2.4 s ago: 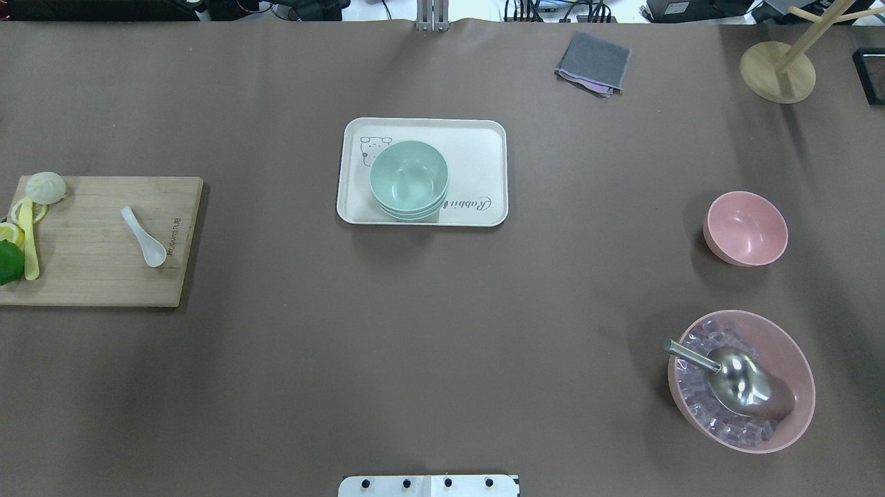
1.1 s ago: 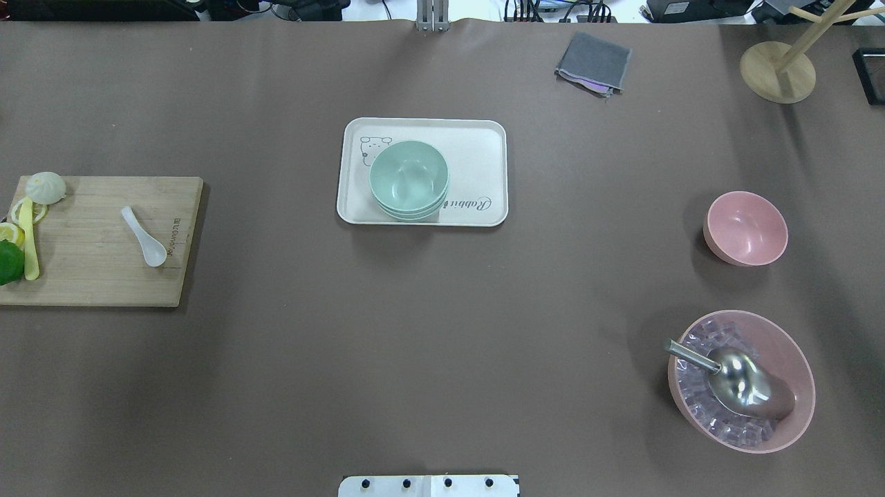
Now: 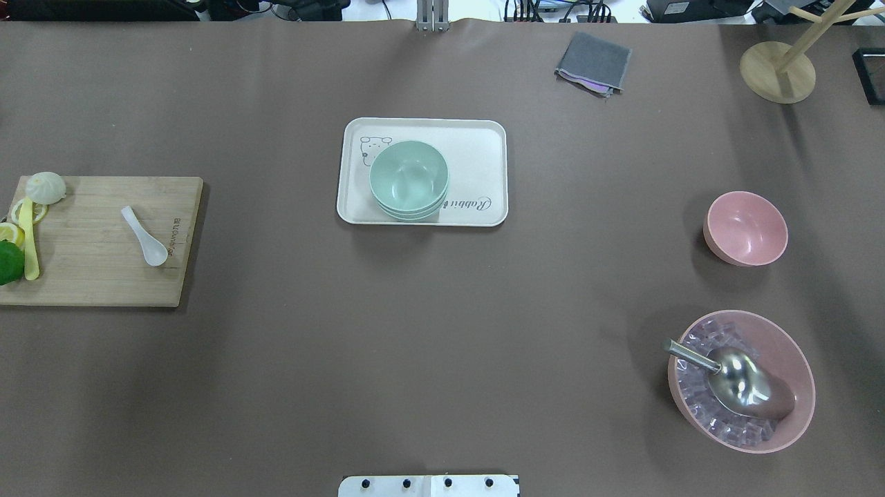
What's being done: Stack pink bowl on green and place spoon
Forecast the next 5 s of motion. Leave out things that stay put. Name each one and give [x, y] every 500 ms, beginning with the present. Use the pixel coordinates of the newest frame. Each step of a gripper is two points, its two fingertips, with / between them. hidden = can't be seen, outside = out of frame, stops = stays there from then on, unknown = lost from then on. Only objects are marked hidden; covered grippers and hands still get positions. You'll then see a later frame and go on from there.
small pink bowl: [745, 229] [745, 229] [745, 229] [745, 229] [745, 229] [745, 229] [745, 229] [741, 228] [684, 204] [584, 162] [482, 134]
robot's left gripper: outside outside outside outside outside outside outside/[18, 214] outside/[28, 219] [2, 226]/[57, 218] [40, 211]/[92, 199] [71, 210]/[120, 195]
robot's right gripper: outside outside outside outside [869, 194]/outside [797, 205]/[844, 202] [769, 222]/[811, 220] [768, 227]/[789, 227] [753, 212]/[755, 213] [639, 159]/[641, 160] [524, 149]/[526, 150]

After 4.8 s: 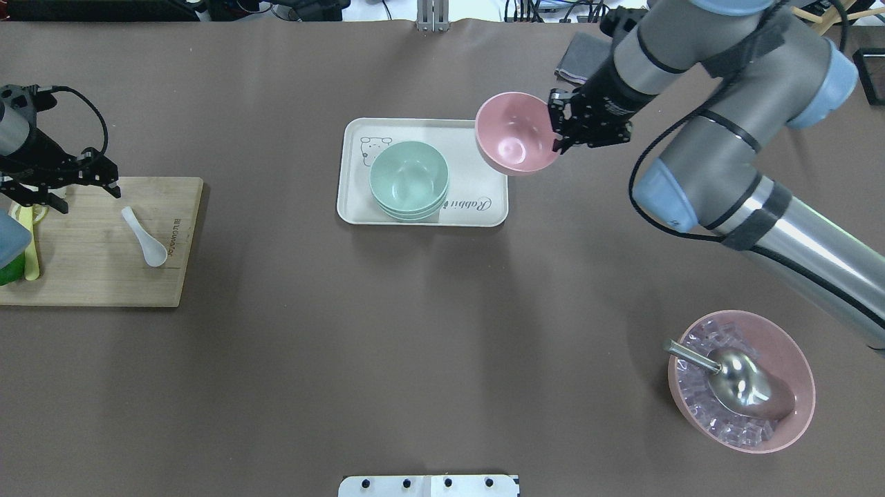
small pink bowl: [517, 134] [442, 137] [408, 145] [401, 160] [402, 163] [407, 173] stops
white ceramic spoon: [145, 239] [145, 239] [145, 239] [145, 239] [145, 239] [145, 239] [144, 244] [156, 246] [203, 225] [276, 196] [355, 176]
robot's left gripper: [65, 208]/[115, 194] [81, 211]/[129, 196] [85, 212]/[134, 196] [92, 216]/[141, 200] [99, 224]/[147, 208] [106, 233]/[150, 218] [123, 238]/[152, 227] [142, 234]/[147, 231] [198, 206]/[201, 205] [304, 163]/[307, 161] [371, 137]/[374, 134]
robot's right gripper: [560, 149]/[563, 149] [466, 157]/[468, 158] [444, 169]/[446, 170] [438, 176]/[441, 177] [439, 178]/[441, 179] [429, 164]/[451, 175] [427, 143]/[476, 168] [432, 134]/[482, 160] [487, 125]/[536, 151] [596, 118]/[644, 140] [651, 134]/[698, 150]

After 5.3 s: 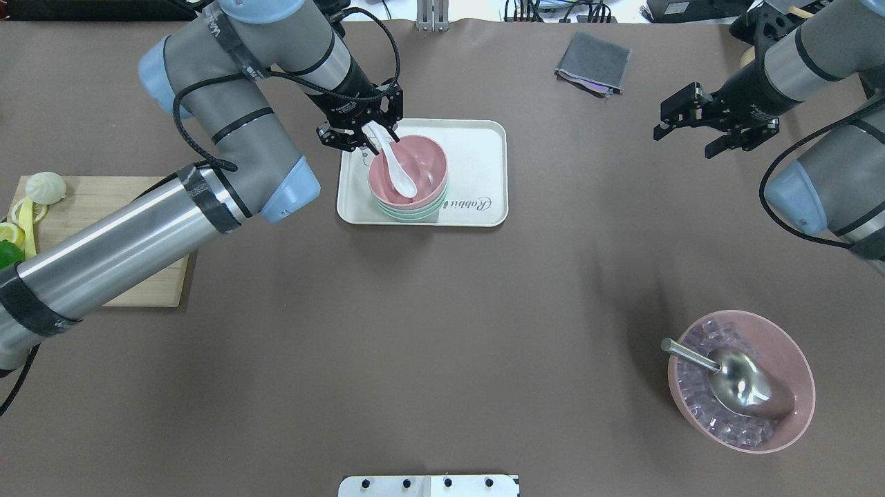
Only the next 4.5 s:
robot's left gripper: [377, 147]/[390, 138] [276, 161]/[320, 131] [106, 175]/[155, 162] outside outside outside outside outside stops
robot's right gripper: [656, 137]/[703, 153] [667, 134]/[714, 150] [753, 135]/[802, 143] [853, 149]/outside outside outside outside outside outside outside

